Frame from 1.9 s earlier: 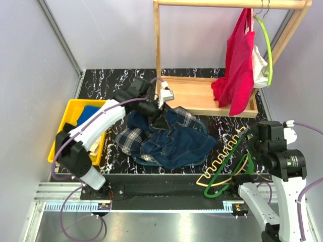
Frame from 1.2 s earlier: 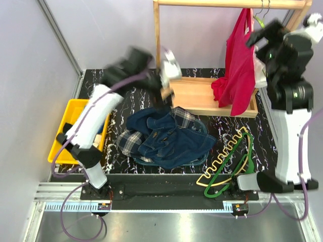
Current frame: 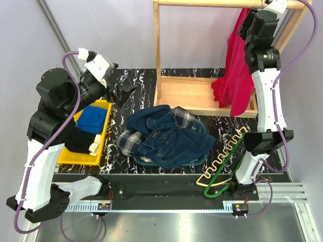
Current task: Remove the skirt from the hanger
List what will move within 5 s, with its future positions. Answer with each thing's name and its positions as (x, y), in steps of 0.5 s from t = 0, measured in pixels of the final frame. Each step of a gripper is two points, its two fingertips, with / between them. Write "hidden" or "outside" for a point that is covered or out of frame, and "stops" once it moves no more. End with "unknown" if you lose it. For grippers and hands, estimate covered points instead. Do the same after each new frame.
red T-shirt: (237, 68) (235, 63) (224, 64) (208, 89) (203, 101) (201, 102) (200, 101) (201, 101) (199, 101) (189, 101) (188, 105)
pink hanger: hidden (250, 40) (234, 48) (218, 73) (217, 83) (216, 82) (213, 80) (213, 79) (211, 79) (207, 82) (207, 81)
white pleated skirt: hidden (254, 63) (249, 61) (242, 59) (242, 60) stops
lime green hanger: hidden hidden (265, 38) (266, 38) (265, 40) (263, 45) (258, 48) (253, 49) (246, 49) stops
robot's left gripper: (119, 65)/(137, 85) (112, 66)/(132, 85) (121, 66)/(139, 83) (130, 64)/(146, 81) (120, 12)/(127, 22) (145, 49)/(138, 55) (142, 57)/(135, 65) (141, 46)/(136, 52) (155, 64)/(155, 64) (117, 45)/(117, 45) (127, 71)/(127, 71)
robot's right gripper: (246, 25)/(257, 29) (251, 27)/(252, 27) (234, 26)/(234, 26) (220, 77)/(220, 77) (220, 80)/(220, 80) (222, 83)/(222, 83) (217, 79)/(218, 79) (218, 78)/(218, 78) (217, 78)/(217, 78) (211, 90)/(211, 90) (215, 87)/(215, 87)

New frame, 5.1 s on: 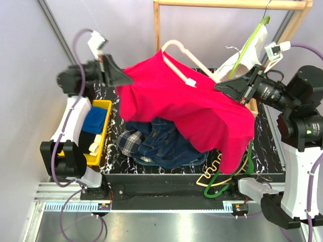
red T-shirt: (189, 105) (207, 114) (199, 115) (199, 118) (200, 121) (199, 121) (197, 123) (197, 126) (199, 125) (189, 113) (187, 105)
pink hanger: (208, 81) (212, 64) (206, 67) (203, 71) (201, 74) (200, 76) (199, 78) (199, 80) (200, 67) (191, 47) (191, 34)
lime green hanger: (246, 49) (249, 49) (253, 49) (255, 49) (257, 49) stops
robot's left gripper: (134, 80)/(134, 80) (154, 91)/(148, 91) (171, 81)/(158, 93) (159, 42)/(154, 44) (159, 43)/(155, 46) (162, 42)/(160, 44) (167, 47)/(166, 47) (171, 53)/(171, 53) (173, 60)/(168, 64) (183, 94)/(179, 102) (180, 107)/(183, 118)
robot's right gripper: (217, 85)/(217, 85) (225, 69)/(225, 69) (213, 72)/(213, 72) (208, 77)/(208, 77) (209, 81)/(209, 81) (206, 81)/(206, 81) (203, 82)/(204, 82) (194, 79)/(195, 79) (196, 70)/(196, 70) (191, 37)/(191, 37) (189, 22)/(189, 22)

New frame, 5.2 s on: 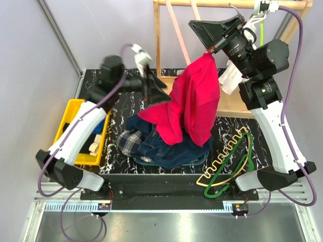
red T-shirt: (188, 104) (188, 104) (187, 105) (187, 115) (184, 118) (184, 119) (178, 123) (163, 115) (173, 122) (174, 126) (173, 125)
pink hanger: (192, 31) (189, 33) (187, 33) (187, 35) (202, 38) (197, 40) (187, 30) (280, 91) (257, 124) (235, 147) (227, 155)
robot's left gripper: (168, 88)/(173, 99) (164, 76)/(162, 94) (188, 86)/(186, 98) (182, 111)/(182, 111) (168, 109)/(168, 109) (173, 108)/(173, 108) (183, 111)/(183, 111) (130, 93)/(131, 93) (163, 112)/(163, 113) (159, 124)/(159, 125) (160, 106)/(161, 123)
robot's right gripper: (191, 22)/(191, 22) (188, 24)/(188, 24) (186, 24)/(186, 24) (189, 25)/(189, 25) (210, 30)/(210, 30) (201, 36)/(201, 36) (184, 22)/(184, 22) (302, 59)/(302, 59) (272, 114)/(272, 114) (244, 139)/(244, 139) (228, 137)/(241, 151)

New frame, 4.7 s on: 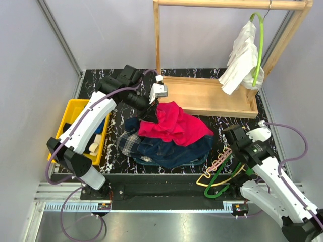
pink hanger: (230, 153) (226, 155) (226, 158) stops
white pleated skirt: (243, 60) (243, 60) (243, 60) (243, 60) (245, 60) (245, 58) (243, 54) (227, 81) (209, 96) (202, 94) (199, 97)
lime green hanger: (259, 48) (259, 48) (259, 48) (259, 48) (259, 48) (257, 46) (255, 43) (245, 67) (231, 78) (226, 75) (223, 77)
robot's left gripper: (159, 121)/(159, 123) (158, 93)/(160, 113) (152, 78)/(158, 101) (145, 85)/(152, 106) (143, 83)/(151, 103) (145, 84)/(152, 103) (146, 84)/(154, 102) (148, 80)/(156, 98) (166, 79)/(171, 91) (155, 58)/(163, 66) (162, 59)/(165, 66)
robot's right gripper: (235, 141)/(239, 146) (231, 124)/(246, 137) (260, 28)/(284, 43) (257, 31)/(274, 39) (261, 36)/(267, 39) (260, 34)/(260, 34) (260, 21)/(260, 21) (251, 57)/(251, 57) (230, 76)/(230, 76) (234, 67)/(234, 67) (232, 69)/(232, 69)

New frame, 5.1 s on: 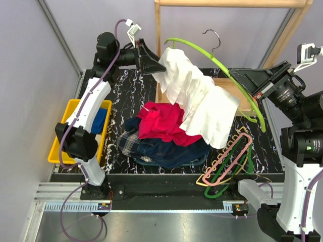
white pleated skirt: (199, 97) (187, 107) (159, 116) (155, 111) (157, 107) (153, 94) (165, 83) (161, 98) (158, 114) (170, 122) (163, 107)
lime green hanger: (223, 77) (221, 94) (184, 107) hidden hidden hidden (166, 103) (164, 122) (162, 140) (173, 146) hidden
robot's left gripper: (164, 62)/(166, 68) (171, 72)/(171, 72) (146, 68)/(146, 68) (151, 64)/(151, 64) (162, 51)/(162, 55) (148, 4)/(148, 4) outside outside (161, 22)/(164, 22) (186, 47)/(186, 47) (175, 30)/(175, 30)
robot's right gripper: (231, 69)/(231, 69) (232, 74)/(232, 74) (234, 104)/(234, 104) (218, 101)/(224, 104) (212, 101)/(218, 103) (206, 107)/(211, 110) (185, 116)/(190, 116) (184, 118)/(189, 117) (180, 115)/(183, 115) (182, 130)/(183, 126) (191, 144)/(196, 136)

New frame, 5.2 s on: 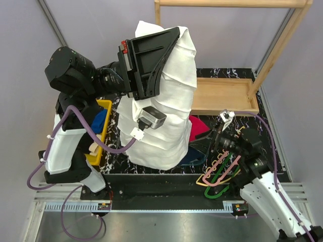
white pleated skirt: (159, 100) (176, 98) (154, 74) (96, 92) (41, 107) (73, 84) (80, 94) (68, 98) (85, 85) (138, 77) (163, 108)
lime green hanger: hidden hidden (163, 125) (163, 125) (163, 125) (163, 126) (162, 126) (160, 122) (182, 88) (270, 125) (261, 148)
robot's left gripper: (179, 30)/(179, 30) (186, 16)/(186, 16) outside outside (3, 8)/(3, 8) (11, 13)/(11, 13) (28, 22)/(28, 22) (18, 22)/(18, 22) (35, 10)/(35, 10) (135, 17)/(135, 17) (164, 104)/(164, 104)
robot's right gripper: (189, 143)/(195, 137) (186, 138)/(191, 133) (191, 135)/(199, 129) (176, 125)/(185, 120) (153, 131)/(164, 123) (151, 135)/(162, 129) (148, 141)/(157, 135) (154, 144)/(155, 144) (161, 116)/(162, 115) (238, 128)/(238, 128) (230, 144)/(230, 145)

